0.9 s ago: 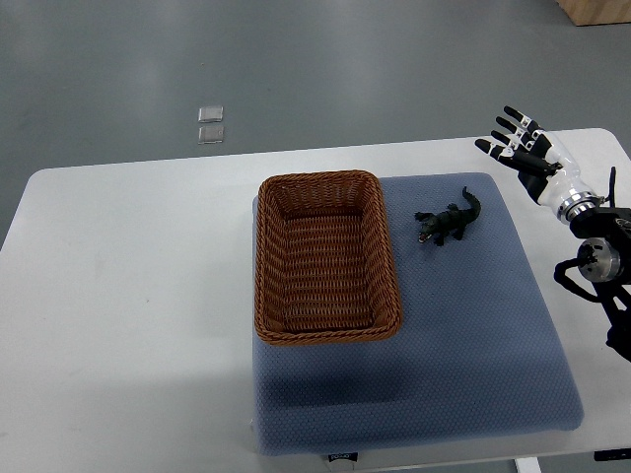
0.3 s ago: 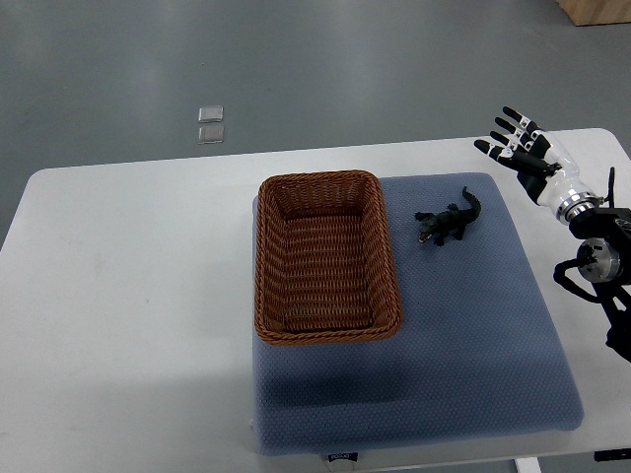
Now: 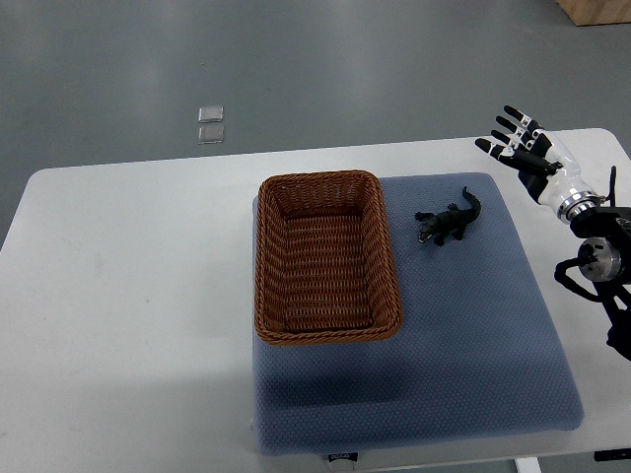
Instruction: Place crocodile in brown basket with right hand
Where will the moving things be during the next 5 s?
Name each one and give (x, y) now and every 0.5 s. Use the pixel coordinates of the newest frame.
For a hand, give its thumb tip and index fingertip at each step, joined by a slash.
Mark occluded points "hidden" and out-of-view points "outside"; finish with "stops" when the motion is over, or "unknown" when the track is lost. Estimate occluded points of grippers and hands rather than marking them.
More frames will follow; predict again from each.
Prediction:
white and black robot hand: (477, 142)/(506, 108) (476, 145)/(504, 109) (475, 147)/(502, 110) (470, 162)/(490, 115) (462, 183)/(473, 123) (477, 216)/(454, 154) (471, 230)/(437, 170) (467, 237)/(433, 186) (464, 243)/(431, 202) (463, 244)/(432, 213) (461, 242)/(433, 213)

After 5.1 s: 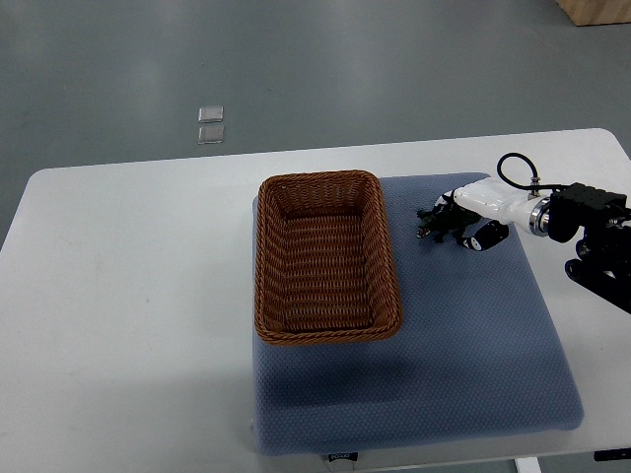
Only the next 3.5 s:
dark toy crocodile: (449, 218) (454, 204) (398, 133) (313, 191) (322, 227) (330, 251) stops
white and black robot hand: (460, 241)/(433, 213) (465, 229)/(439, 199) (410, 159)/(385, 124) (337, 213)/(307, 173) (341, 249)/(307, 215) (360, 250)/(317, 205) (377, 183)/(352, 132) (443, 117)/(453, 65)

